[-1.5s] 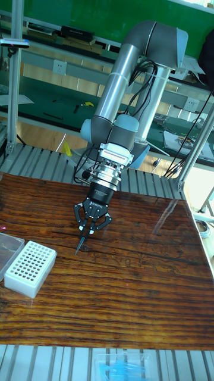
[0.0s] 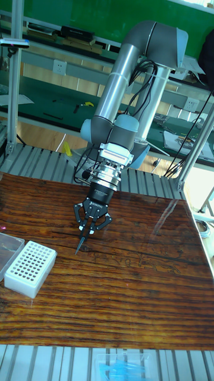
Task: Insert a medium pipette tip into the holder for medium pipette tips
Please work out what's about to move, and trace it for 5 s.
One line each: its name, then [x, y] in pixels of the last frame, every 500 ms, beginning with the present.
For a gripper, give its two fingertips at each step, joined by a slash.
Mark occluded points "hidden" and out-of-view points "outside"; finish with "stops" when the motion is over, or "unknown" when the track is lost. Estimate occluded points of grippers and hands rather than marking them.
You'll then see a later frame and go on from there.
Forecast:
translucent blue pipette tip: [80, 245] [80, 245] [80, 245] [80, 245] [80, 245] [80, 245] [81, 239] [84, 230] [87, 217] [91, 209] [96, 205]
black two-finger gripper: [80, 239]/[85, 240] [80, 239]/[85, 240] [80, 239]/[85, 240] [80, 240]/[85, 241] [80, 240]/[84, 242] [80, 241]/[84, 242] [81, 234]/[86, 235] [83, 225]/[88, 226] [85, 212]/[91, 213] [89, 205]/[95, 206] [94, 201]/[100, 202]

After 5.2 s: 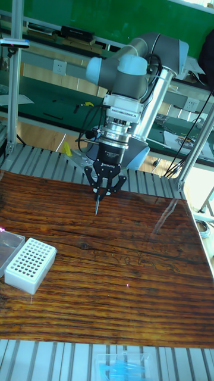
translucent blue pipette tip: [97, 205] [99, 203] [100, 201] [95, 200] [86, 200] [77, 200] [57, 205] [32, 212] [25, 211] [15, 207] [10, 206]
black two-finger gripper: [95, 200]/[101, 201] [96, 198]/[102, 199] [98, 197]/[103, 198] [93, 196]/[98, 196] [84, 195]/[89, 195] [74, 195]/[80, 195] [54, 200]/[59, 199] [29, 206]/[34, 204] [22, 205]/[27, 203] [12, 201]/[16, 199] [6, 201]/[10, 199]

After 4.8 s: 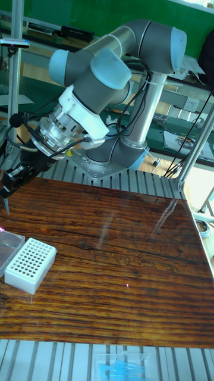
translucent blue pipette tip: [6, 203] [15, 211] [24, 220] [29, 224] [28, 224] [29, 226] [31, 230] [34, 234] [36, 237] [36, 240] [36, 243]
black two-finger gripper: [3, 197]/[7, 196] [12, 205]/[15, 204] [21, 214]/[23, 212] [26, 219]/[28, 216] [26, 219]/[27, 216] [28, 222]/[28, 219] [31, 228]/[31, 224] [34, 233]/[34, 229] [36, 235]/[36, 231] [36, 238]/[36, 234] [36, 242]/[35, 238]

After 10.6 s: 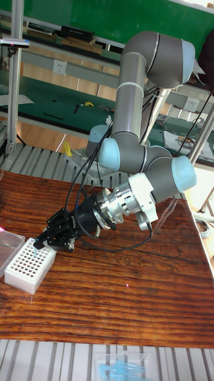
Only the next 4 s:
translucent blue pipette tip: [36, 248] [36, 250] [36, 253] stops
black two-finger gripper: [36, 247]/[35, 242] [36, 248]/[36, 240] [37, 249]/[37, 238] [42, 248]/[43, 237] [56, 244]/[57, 238] [69, 241]/[72, 239] [78, 245]/[81, 245] [84, 254]/[87, 255] [90, 263]/[93, 264]

